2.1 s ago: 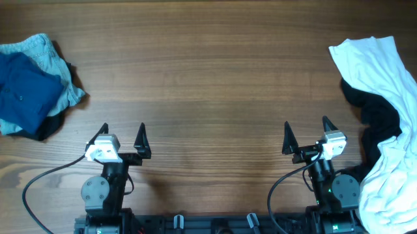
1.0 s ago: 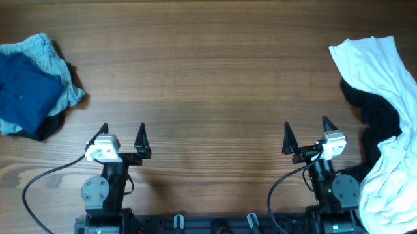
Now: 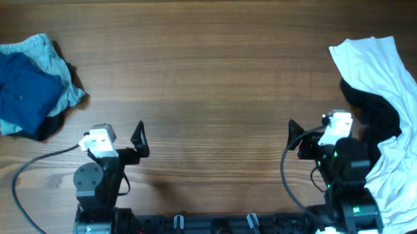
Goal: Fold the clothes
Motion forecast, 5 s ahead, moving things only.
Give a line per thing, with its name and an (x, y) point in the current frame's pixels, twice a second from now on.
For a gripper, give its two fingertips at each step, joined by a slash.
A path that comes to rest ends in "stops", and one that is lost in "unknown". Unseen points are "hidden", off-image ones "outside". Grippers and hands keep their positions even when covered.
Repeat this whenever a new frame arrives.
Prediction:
white t-shirt: (389, 124) (389, 124) (389, 124) (389, 124) (389, 124) (389, 124) (389, 122) (376, 120) (344, 117) (324, 116) (321, 117)
black garment: (381, 153) (381, 153) (381, 153) (381, 153) (381, 153) (381, 153) (381, 153) (377, 154) (365, 156) (358, 157) (358, 157)
robot's left gripper: (106, 124)/(139, 122) (103, 115)/(138, 111) (104, 115)/(138, 111) (104, 115)/(138, 111) (104, 115)/(138, 111) (104, 115)/(138, 111) (104, 115)/(138, 111) (104, 115)/(138, 111) (105, 115)/(139, 111) (133, 98)/(161, 98) (215, 112)/(234, 116)
robot's right gripper: (292, 121)/(325, 123) (371, 156)/(386, 189) (361, 170)/(370, 196) (364, 169)/(371, 191) (367, 180)/(369, 191) (363, 183)/(366, 196) (360, 189)/(361, 195) (356, 108)/(356, 109) (202, 104)/(203, 104) (240, 72)/(268, 73) (270, 89)/(301, 97)

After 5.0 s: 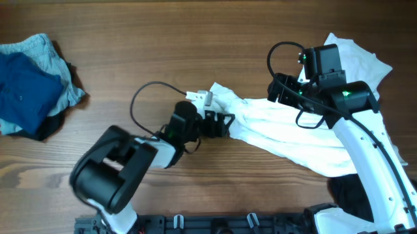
white t-shirt: (321, 117) (319, 109) (232, 99) (225, 98) (211, 94) (202, 93) (208, 93) (206, 98) stops
black garment: (358, 157) (358, 157) (352, 159) (352, 159) (352, 160) (352, 161) (370, 160) (374, 158) (374, 158) (381, 156) (384, 156)
robot's left gripper: (215, 112)/(234, 116) (217, 84)/(217, 84) (135, 86)/(154, 72) (207, 136)/(221, 128) (125, 120)/(127, 118) (156, 129)/(156, 129) (176, 132)/(177, 131) (176, 148)/(176, 148) (146, 161)/(146, 161) (146, 156)/(146, 156) (146, 156)/(146, 156)
robot's right gripper: (270, 89)/(301, 97) (287, 96)/(315, 107) (307, 105)/(336, 116) (306, 108)/(335, 118) (304, 109)/(328, 116) (277, 133)/(280, 134) (332, 117)/(335, 120) (330, 93)/(341, 104) (320, 99)/(334, 106) (385, 85)/(399, 101) (293, 63)/(316, 68)

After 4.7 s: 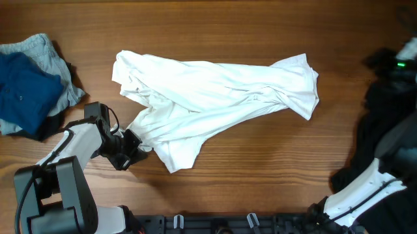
white t-shirt: (204, 99) (204, 99) (204, 99) (212, 93) (227, 95) (238, 97) (235, 99) stops
robot's left gripper: (146, 156)/(146, 156) (146, 156)/(146, 156) (146, 156)/(146, 156) (146, 154)/(146, 154) (146, 151)/(146, 151) (145, 148)/(145, 148) (152, 158)/(160, 149) (159, 154)/(159, 154) (124, 135)/(124, 135) (137, 159)/(150, 148) (153, 155)/(153, 155)
robot's right gripper: (359, 61)/(377, 76) (293, 58)/(317, 63) (296, 60)/(296, 60) (327, 37)/(327, 37) (342, 11)/(344, 11) outside (310, 64)/(322, 71) (315, 94)/(327, 100) (321, 114)/(331, 121) (315, 118)/(326, 125) (314, 118)/(325, 125)

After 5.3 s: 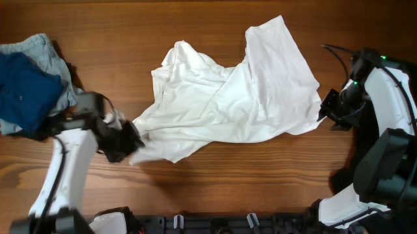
white t-shirt: (233, 99) (227, 95) (227, 94) (227, 94) (222, 91) (221, 90) (220, 90) (224, 83) (261, 77) (240, 74) (215, 21)
robot's left gripper: (143, 146)/(143, 146) (114, 128)/(114, 128) (115, 128)/(115, 128) (115, 129)/(115, 129) (115, 130)/(115, 129) (115, 130)/(115, 130) (115, 130)/(115, 130) (113, 107)/(113, 107) (69, 44)/(69, 44) (94, 25)/(94, 25) outside
robot's right gripper: (319, 121)/(331, 128) (301, 129)/(313, 135) (296, 97)/(308, 102) (292, 101)/(292, 101) (292, 59)/(307, 66) (289, 107)/(304, 116) (293, 106)/(293, 106) (342, 70)/(343, 70) outside (370, 14)/(370, 14) outside

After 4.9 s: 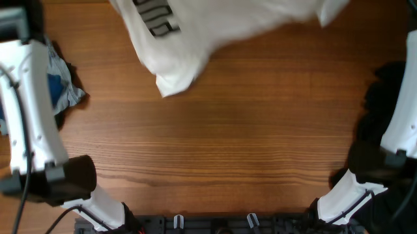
white t-shirt: (215, 18) (215, 40) (222, 73) (222, 81) (220, 86) (218, 88) (216, 77) stops
robot's left gripper: outside (115, 51)/(115, 51) (145, 139)/(145, 139) (136, 146)/(136, 146) (116, 144)/(116, 144) (117, 148)/(117, 148) (120, 99)/(120, 99) (128, 105)/(128, 105) stops
robot's right gripper: outside (341, 50)/(341, 50) (329, 118)/(329, 118) (334, 133)/(334, 133) (334, 134)/(334, 134) (331, 138)/(331, 138) (328, 99)/(330, 100) (308, 119)/(320, 126) (298, 123)/(307, 132) (299, 121)/(306, 130) (296, 120)/(302, 128)

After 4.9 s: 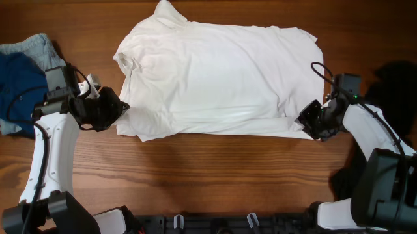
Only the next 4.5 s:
white t-shirt: (216, 77) (216, 77) (216, 77) (216, 74) (216, 71) (216, 71) (216, 71) (216, 71) (210, 75) (203, 79)
robot's left gripper: (128, 107)/(128, 107) (128, 108)/(128, 108) (128, 108)/(128, 108) (127, 103)/(127, 103) (120, 85)/(120, 85) (129, 73)/(129, 73) (119, 113)/(127, 102) (116, 126)/(126, 116) (101, 136)/(102, 135) (121, 114)/(133, 104)
robot's right gripper: (297, 121)/(304, 128) (300, 124)/(306, 131) (301, 126)/(305, 131) (308, 117)/(308, 117) (324, 91)/(324, 91) (323, 90)/(323, 90) (320, 98)/(320, 99) (318, 107)/(319, 108) (322, 116)/(323, 117) (294, 104)/(302, 109)

